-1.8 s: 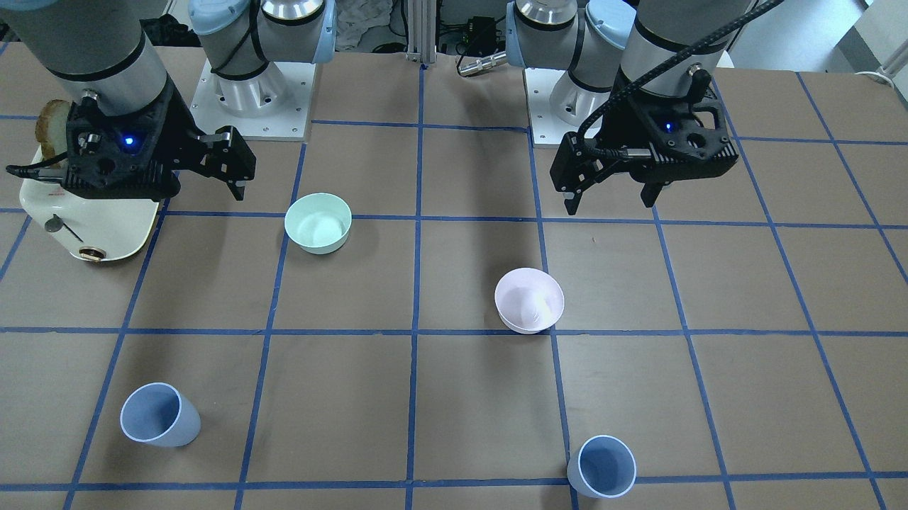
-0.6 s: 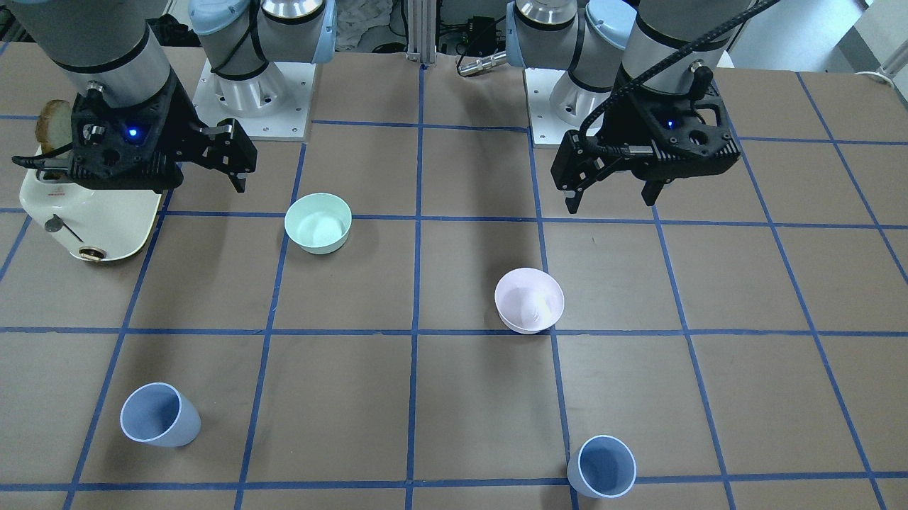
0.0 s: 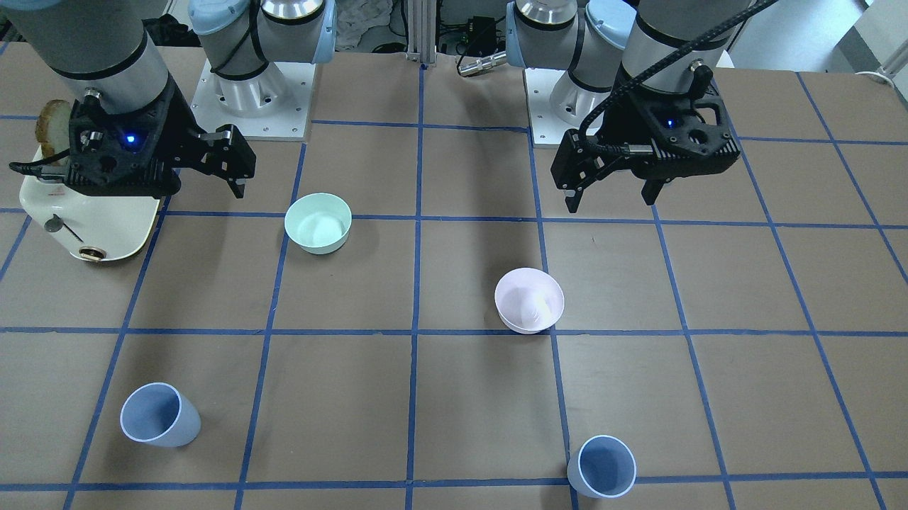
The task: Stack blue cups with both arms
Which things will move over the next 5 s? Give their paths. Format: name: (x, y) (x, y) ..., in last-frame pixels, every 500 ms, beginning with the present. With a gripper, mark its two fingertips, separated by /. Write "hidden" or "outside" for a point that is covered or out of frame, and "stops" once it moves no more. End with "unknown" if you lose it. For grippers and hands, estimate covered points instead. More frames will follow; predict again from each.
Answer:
blue cup: (160, 415) (160, 415) (160, 415) (160, 415) (160, 415) (162, 413) (165, 410) (202, 396) (276, 373) (284, 375) (292, 376)
blue cup: (602, 468) (602, 468) (602, 468) (602, 468) (602, 468) (594, 466) (581, 463) (528, 449) (433, 422) (424, 419) (415, 416)
robot's left gripper: (644, 204)/(575, 210) (644, 203)/(574, 210) (644, 229)/(574, 235) (635, 370)/(565, 375) (615, 457)/(549, 456) (598, 461)/(550, 459) (573, 461)/(570, 461) (508, 443)/(505, 443) (399, 415)/(396, 415) (406, 404)/(377, 404) (490, 360)/(418, 365)
robot's right gripper: (240, 194)/(166, 194) (224, 213)/(149, 212) (187, 311)/(104, 321) (146, 410)/(67, 431) (147, 414)/(77, 434) (157, 413)/(93, 431) (152, 414)/(123, 422) (164, 401)/(161, 402) (257, 374)/(253, 375) (227, 382)/(224, 383) (229, 383)/(226, 383)

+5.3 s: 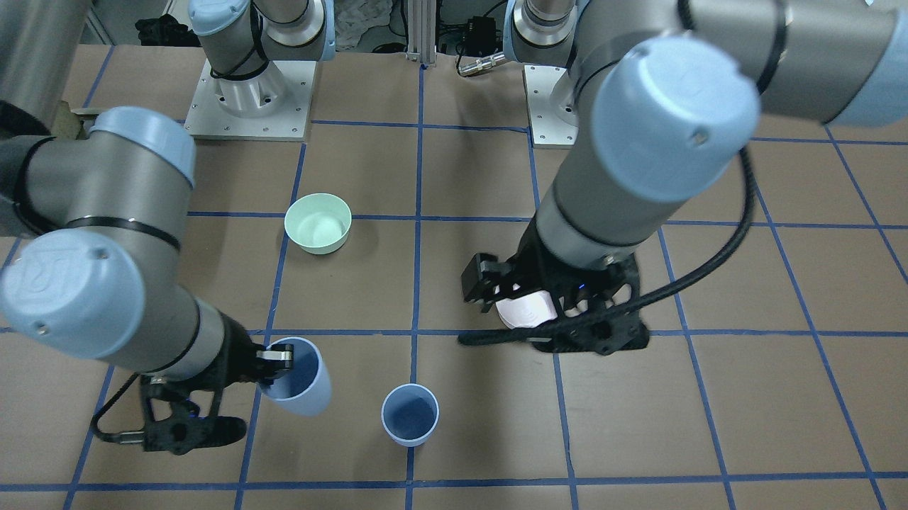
blue cup: (297, 377) (391, 350) (409, 359) (411, 368) (411, 377) (409, 385) (407, 392) (408, 399) (409, 406) stops
robot's left gripper: (563, 303)/(487, 306) (670, 179)/(592, 178) (665, 192)/(594, 192) stops
robot's right gripper: (270, 375)/(267, 375) (368, 344)/(364, 344) (385, 352)/(381, 352) (386, 366)/(382, 366) (386, 372)/(382, 372) (380, 377)/(377, 377) (381, 388)/(378, 388) (398, 400)/(363, 397) (375, 373)/(303, 370) (298, 277)/(223, 280) (268, 199)/(192, 198)

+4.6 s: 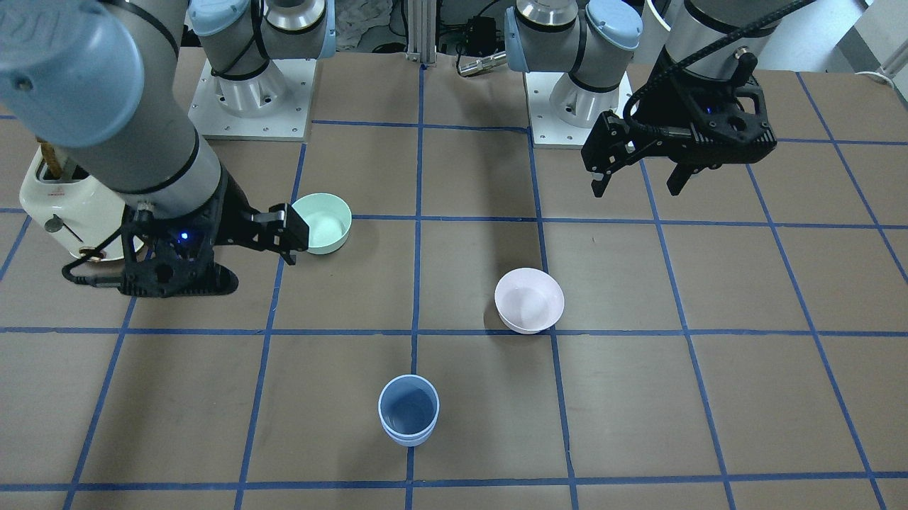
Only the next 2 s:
robot's right gripper: (293, 263)/(218, 266) (266, 195)/(190, 195) (265, 189)/(191, 188) (266, 191)/(194, 190) (253, 188)/(181, 185)

